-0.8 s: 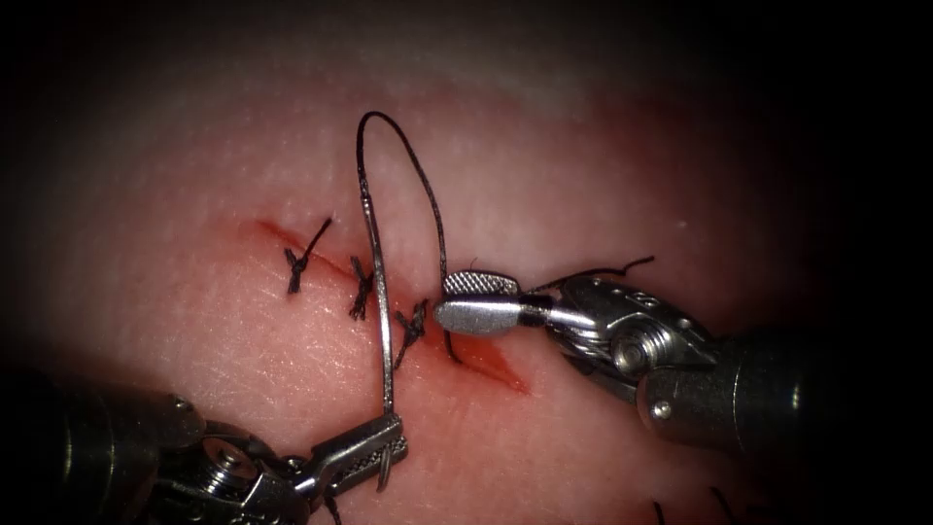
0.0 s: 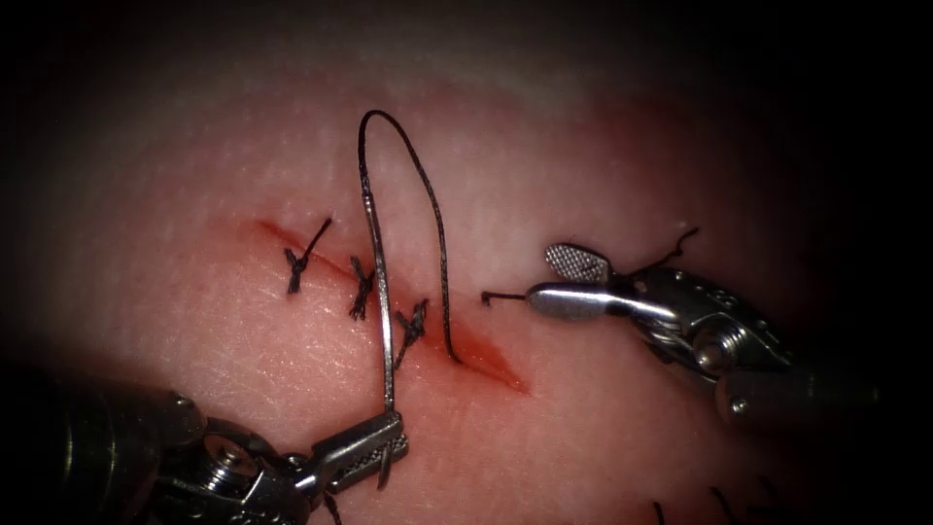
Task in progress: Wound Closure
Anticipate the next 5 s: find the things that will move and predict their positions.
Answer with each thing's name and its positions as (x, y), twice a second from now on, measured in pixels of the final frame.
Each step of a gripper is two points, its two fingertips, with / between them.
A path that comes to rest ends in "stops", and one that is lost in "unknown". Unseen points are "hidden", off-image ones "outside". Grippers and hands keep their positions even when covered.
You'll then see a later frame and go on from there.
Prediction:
curved metal suture needle: (386, 340) (386, 335) (395, 335) (415, 341) (431, 346) (441, 352) (447, 354) (452, 353) (480, 338) (490, 337) (519, 349)
black suture thread: (475, 241) (475, 240) (479, 239) (490, 240) (498, 241) (504, 242) (507, 242) (509, 242) (515, 238) (519, 238) (532, 241)
left gripper: (398, 417)/(405, 442) (399, 413)/(406, 438) (407, 411)/(413, 437) (425, 415)/(430, 438) (439, 419)/(443, 442) (447, 424)/(450, 448) (454, 425)/(457, 450) (459, 424)/(464, 448) (446, 375)/(459, 468) (437, 359)/(458, 475) (452, 381)/(462, 454)
right gripper: (526, 298)/(547, 254) (565, 392)/(582, 339) (571, 430)/(587, 372) (529, 383)/(544, 326) (487, 347)/(503, 292) (443, 328)/(461, 279) (416, 315)/(430, 280) (401, 306)/(407, 290) (429, 289)/(434, 273) (440, 287)/(445, 273) (472, 289)/(475, 270)

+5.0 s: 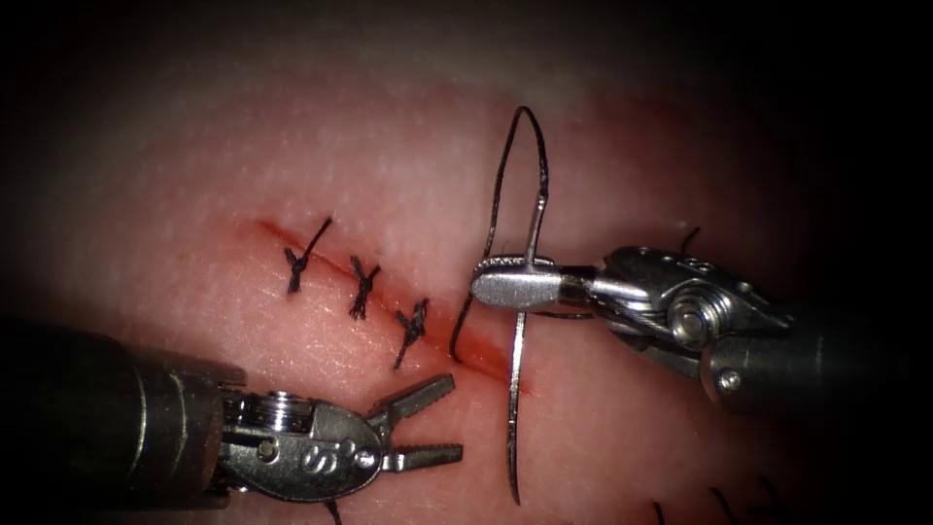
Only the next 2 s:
curved metal suture needle: (519, 349) (520, 360) (520, 361) (522, 368) (524, 378)
left gripper: (452, 381)/(462, 454) (443, 372)/(446, 388) (450, 378)/(451, 393) (452, 364)/(451, 377) (464, 358)/(461, 365)
right gripper: (472, 289)/(475, 270) (474, 298)/(478, 277) (474, 296)/(478, 277) (474, 302)/(478, 282) (476, 310)/(479, 291)

